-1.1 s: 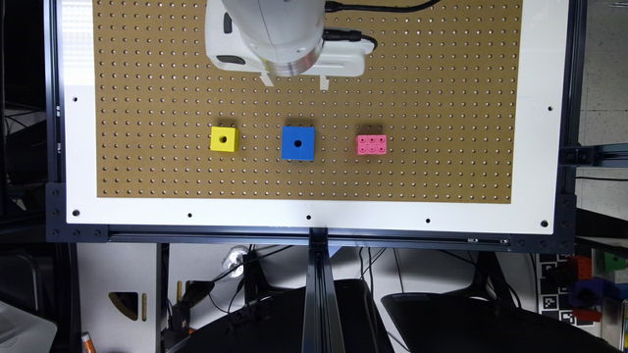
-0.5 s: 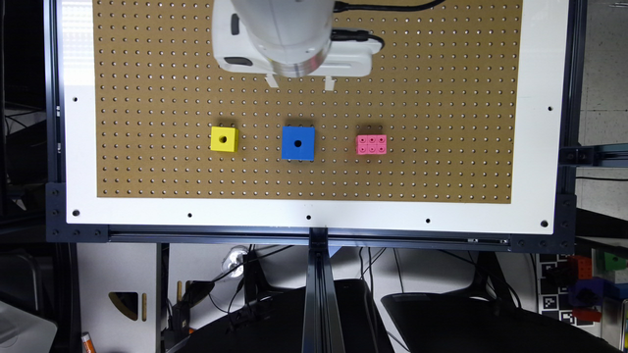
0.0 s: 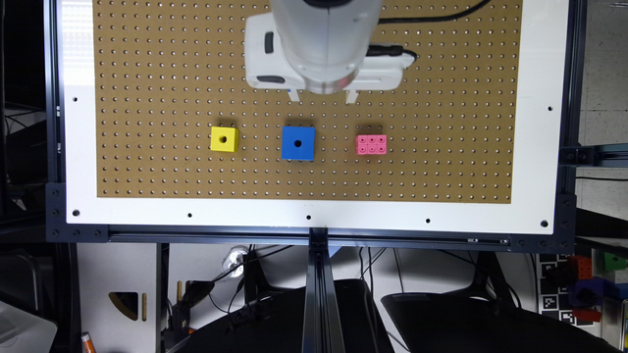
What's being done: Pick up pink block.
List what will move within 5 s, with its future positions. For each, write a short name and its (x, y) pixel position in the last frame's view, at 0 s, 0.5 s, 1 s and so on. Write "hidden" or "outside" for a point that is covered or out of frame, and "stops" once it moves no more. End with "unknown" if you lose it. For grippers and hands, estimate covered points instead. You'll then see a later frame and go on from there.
gripper: (321, 93) (345, 119) (391, 122) (390, 123) (379, 134) (373, 145) (372, 149) (374, 148) (374, 148) (375, 149) (380, 145)

